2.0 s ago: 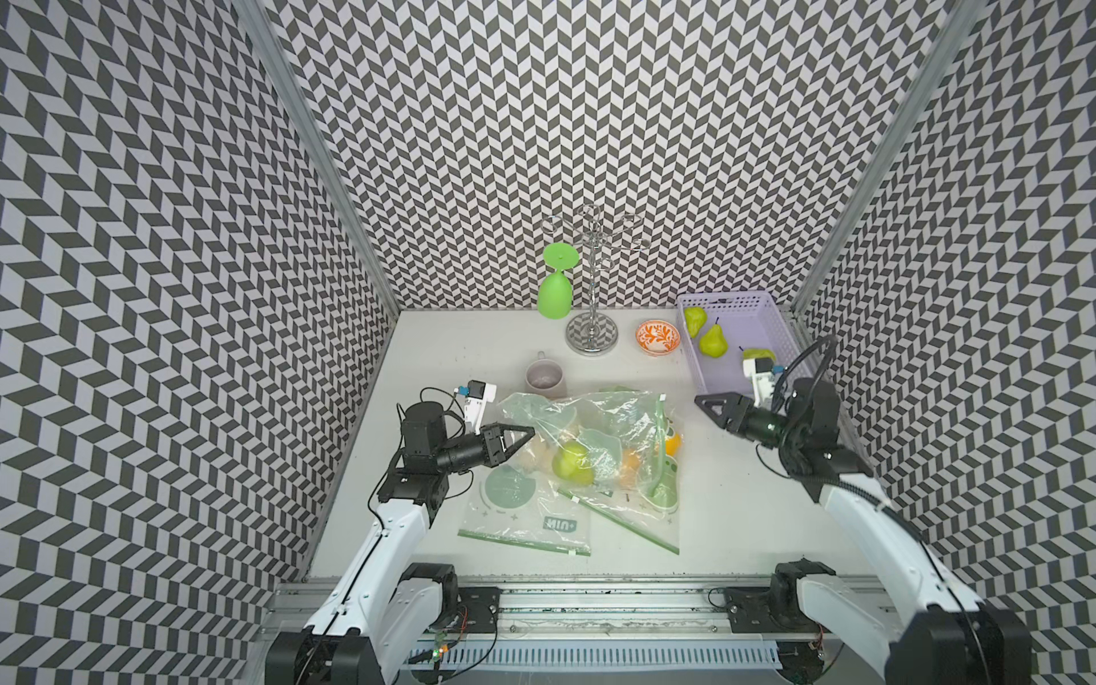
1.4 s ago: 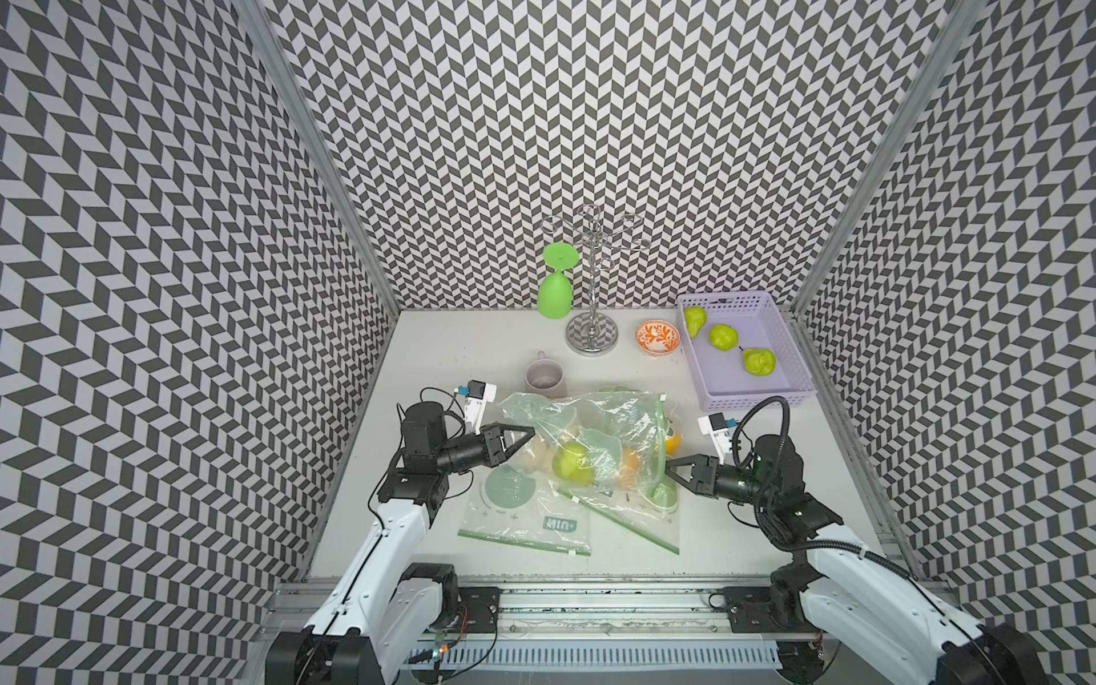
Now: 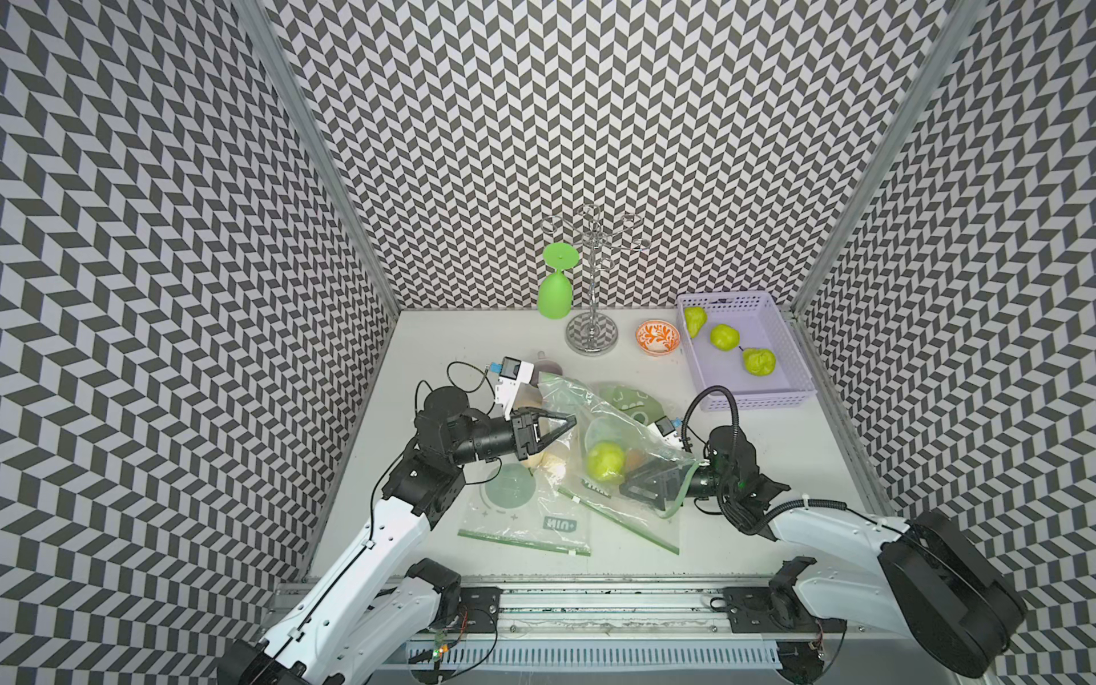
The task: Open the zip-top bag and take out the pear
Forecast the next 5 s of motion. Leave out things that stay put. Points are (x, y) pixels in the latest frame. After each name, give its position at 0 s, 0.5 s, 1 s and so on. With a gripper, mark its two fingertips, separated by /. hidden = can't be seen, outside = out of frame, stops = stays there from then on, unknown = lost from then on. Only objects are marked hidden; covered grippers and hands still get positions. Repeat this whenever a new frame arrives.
green pear: (606, 461) (604, 465) (603, 469) (599, 468) (632, 451) (687, 406) (721, 366) (725, 362) (735, 366) stops
clear zip-top bag with green print: (616, 445) (614, 450) (611, 456) (607, 456) (588, 436) (543, 393) (493, 357) (470, 361) (466, 379) stops
robot's left gripper: (574, 418)/(574, 418) (575, 427)/(575, 427) (575, 435)/(575, 436) (573, 441)/(574, 441) (540, 417)/(540, 417) (511, 391)/(511, 391) (428, 355)/(428, 354) (421, 390)/(438, 368) (452, 387)/(481, 372) (534, 424)/(561, 427) (567, 427)/(590, 443)
robot's right gripper: (621, 489)/(625, 479) (616, 491)/(625, 484) (597, 478)/(614, 470) (588, 475)/(604, 469) (610, 461)/(624, 456) (689, 397)/(701, 405) (721, 345)/(739, 366) (710, 358)/(736, 375) (667, 483)/(694, 495) (644, 523)/(666, 532) (666, 498)/(667, 499)

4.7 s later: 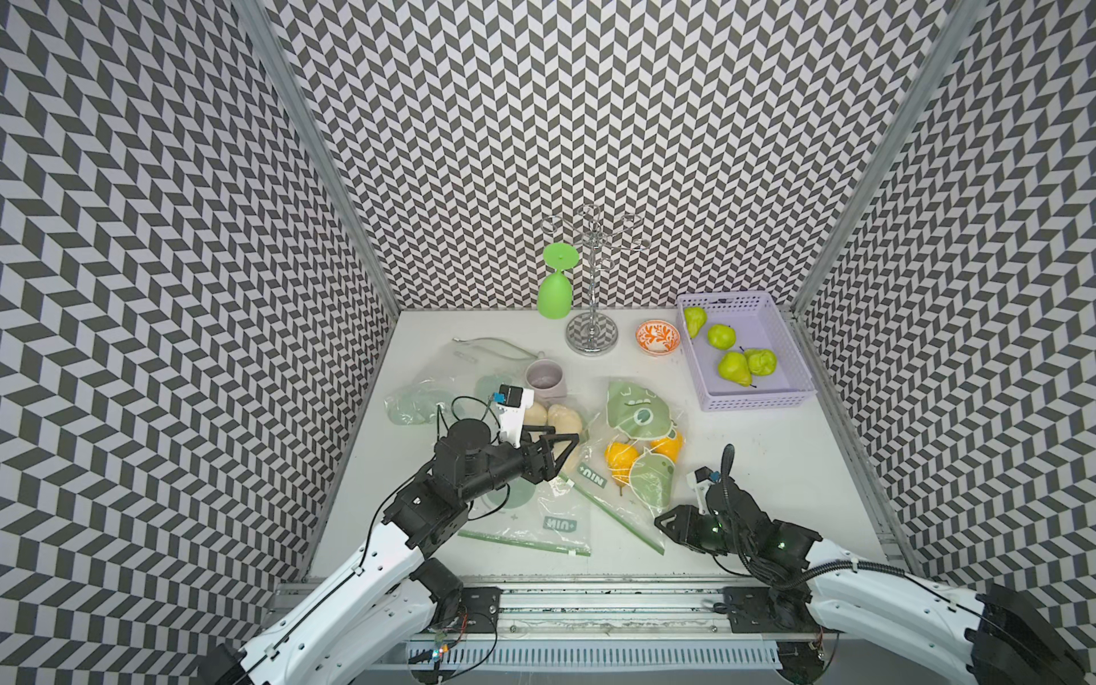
zip-top bag of yellow-orange pears: (630, 456) (630, 440) (632, 435) (632, 429) (638, 416) (648, 422) (643, 432) stops
robot's left gripper: (553, 428)/(576, 436) (583, 435)/(605, 466) (604, 457)/(611, 496) (609, 465)/(610, 480) (616, 435)/(616, 435) (630, 401)/(630, 402) (630, 411)/(630, 412) (632, 411)/(633, 412) (631, 412)/(632, 413) (538, 375)/(557, 411) (560, 383)/(573, 420)
robot's right gripper: (655, 522)/(666, 527) (665, 482)/(666, 483) (668, 474)/(669, 474) (662, 459)/(663, 460) (662, 426)/(667, 427) (685, 368)/(701, 361) (659, 422)/(674, 405) (648, 439)/(663, 418) (655, 421)/(656, 420) stops

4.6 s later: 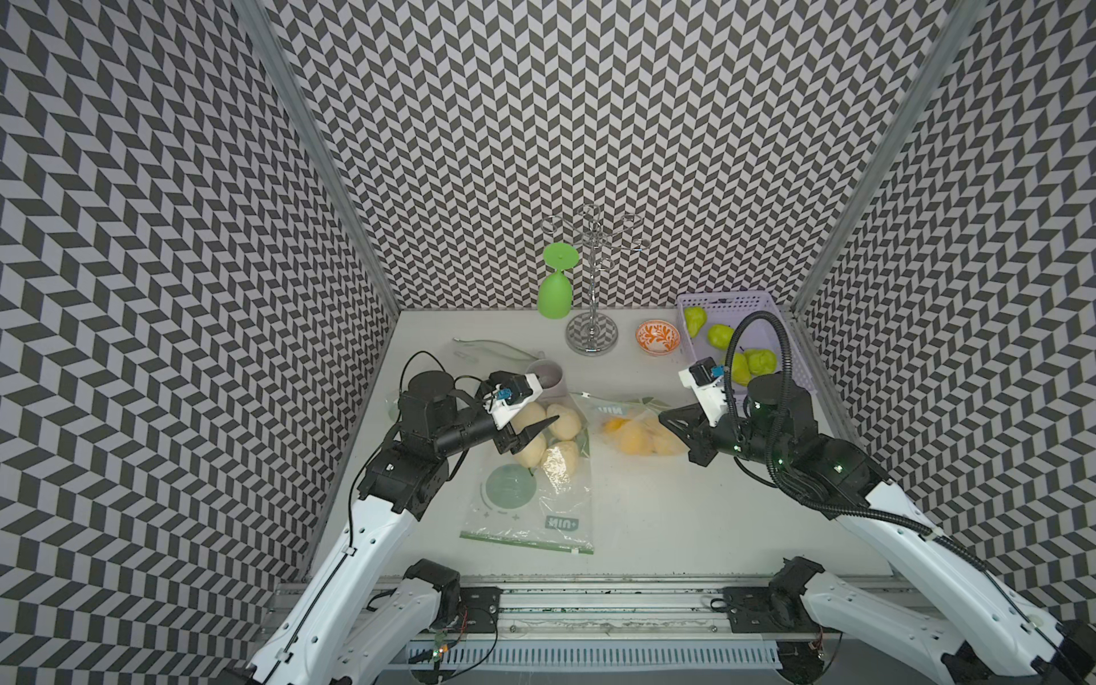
zip-top bag of yellow-orange pears: (635, 426) (638, 429) (639, 430) (639, 430) (639, 432) (639, 432) (639, 433) (643, 436) (649, 442) (654, 445) (657, 445)
robot's left gripper: (538, 378)/(557, 415) (566, 385)/(577, 422) (575, 393)/(580, 409) (583, 405)/(584, 406) (571, 381)/(580, 408) (569, 379)/(580, 409) (580, 398)/(582, 406) (587, 398)/(587, 399) (601, 399)/(601, 400) (607, 409)/(607, 410) (610, 413)/(610, 414)
robot's right gripper: (660, 418)/(661, 417) (660, 421)/(661, 420) (660, 422)/(661, 421) (660, 423)/(661, 421) (660, 424)/(661, 423) (659, 426)/(660, 425) (659, 427)/(660, 426) (653, 423)/(670, 403) (627, 429)/(637, 401) (622, 427)/(628, 396) (613, 423)/(617, 399)

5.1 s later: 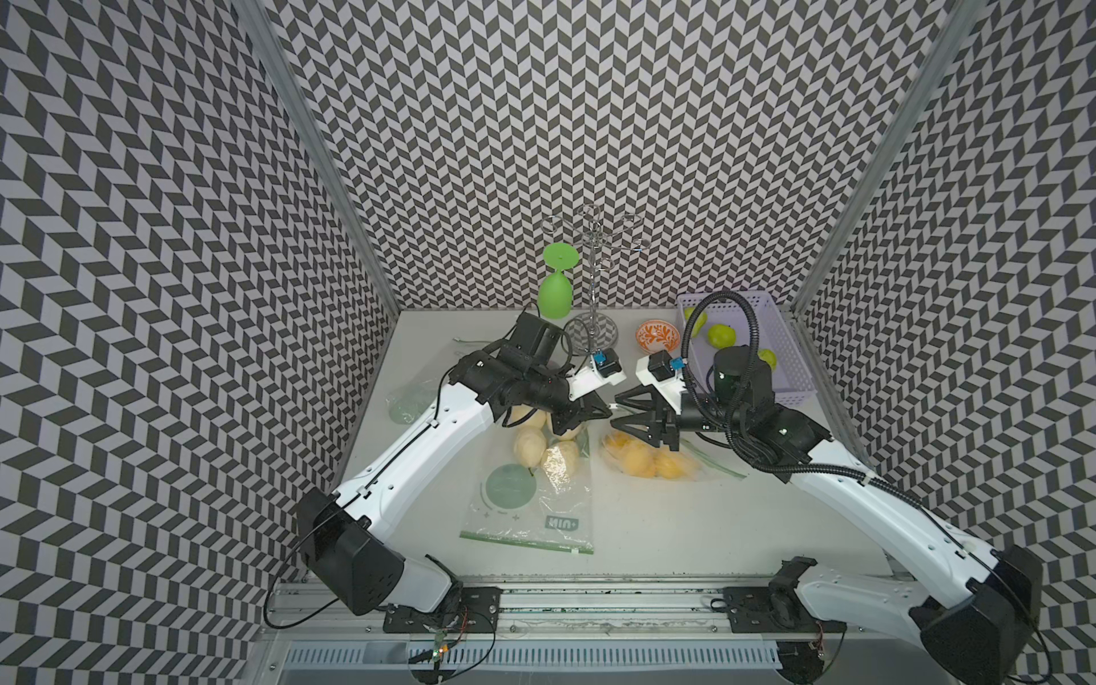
zip-top bag of yellow-orange pears: (658, 445) (657, 445) (656, 444) (651, 440) (624, 422) (629, 412) (640, 425) stops
robot's left gripper: (610, 414)/(610, 414) (610, 413)/(610, 414) (609, 414)/(609, 415) (610, 403)/(610, 403) (572, 355)/(572, 355) (575, 354)/(575, 355) (612, 382)/(612, 382) (610, 384)/(611, 385) (610, 385)/(611, 386) (610, 385)/(610, 386) (608, 372)/(617, 393)
robot's right gripper: (611, 423)/(615, 401) (609, 414)/(612, 401) (609, 406)/(610, 401) (619, 399)/(620, 395) (653, 405)/(655, 402) (691, 407)/(694, 406) (668, 390)/(690, 380) (658, 414)/(676, 401) (661, 415)/(674, 407) (664, 413)/(677, 405) (663, 413)/(665, 412)

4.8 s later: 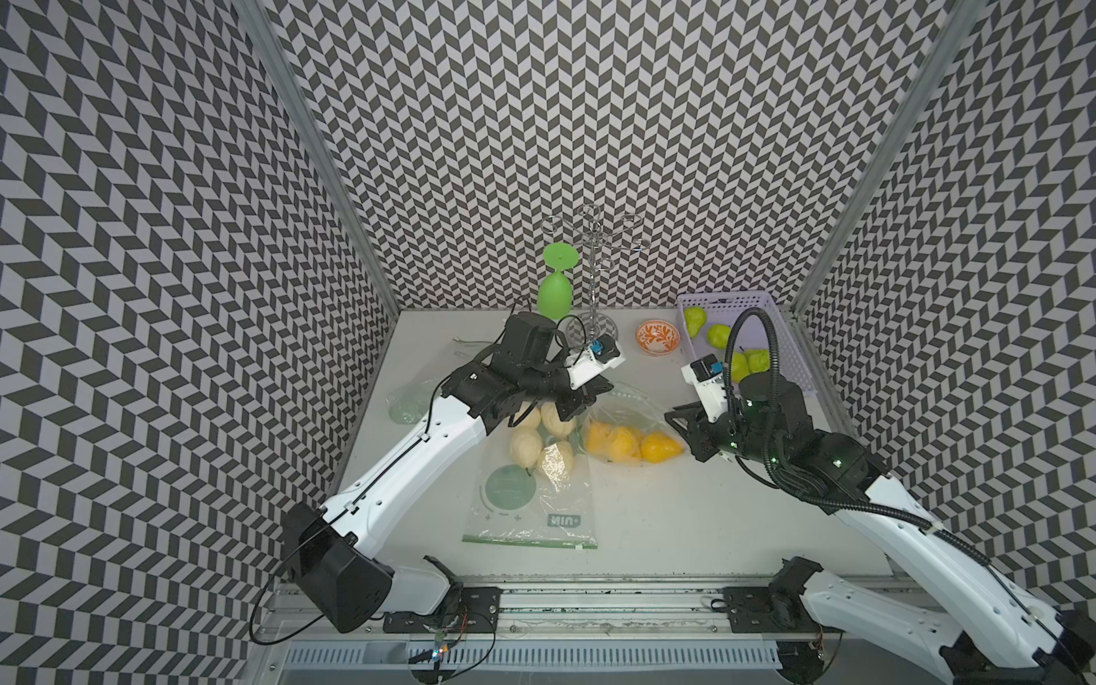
zip-top bag of yellow-orange pears: (639, 428) (638, 427) (638, 428) (639, 432) (640, 434) (641, 437) (640, 433) (642, 423) (656, 439) (670, 456) (670, 451)
robot's left gripper: (611, 386)/(611, 387) (605, 358)/(621, 383) (630, 419)/(641, 420) (641, 418)/(652, 416) (642, 424)/(651, 423) (640, 425)/(647, 425) (647, 421)/(648, 421) (618, 350)/(618, 350) (631, 347)/(631, 347) (663, 420)/(663, 420) (676, 416)/(677, 416)
robot's right gripper: (666, 416)/(672, 412) (657, 411)/(659, 410) (652, 416)/(653, 415) (653, 422)/(654, 421) (652, 423)/(653, 422) (652, 426)/(653, 425) (653, 427)/(655, 426) (646, 405)/(647, 405) (677, 404)/(677, 405) (732, 466)/(734, 474) (724, 425)/(729, 430)

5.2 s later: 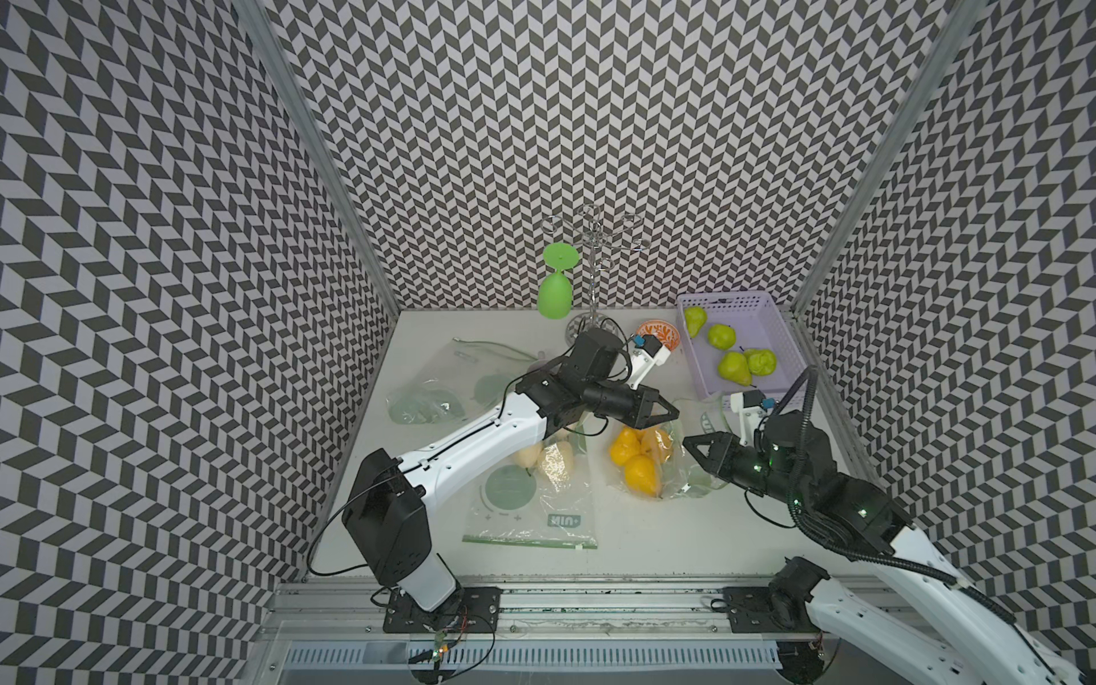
zip-top bag of yellow-orange pears: (670, 450) (659, 440) (659, 444) (656, 454) (659, 454) (659, 454) (659, 456) (659, 459) (659, 461) (647, 478) (649, 485)
robot's left gripper: (677, 414)/(678, 414) (688, 414)/(688, 414) (702, 424)/(702, 425) (678, 412)/(689, 416) (608, 407)/(622, 406) (604, 424)/(624, 424) (601, 417)/(621, 421) (617, 414)/(617, 415) (619, 419)/(619, 419) (608, 444)/(609, 444) (613, 462)/(614, 462)
robot's right gripper: (685, 439)/(689, 442) (677, 445)/(683, 448) (679, 435)/(688, 440) (668, 454)/(676, 458) (675, 459)/(685, 463) (673, 460)/(684, 463) (672, 461)/(683, 464) (670, 463)/(681, 464) (664, 461)/(674, 464) (648, 484)/(658, 487) (637, 491)/(651, 493)

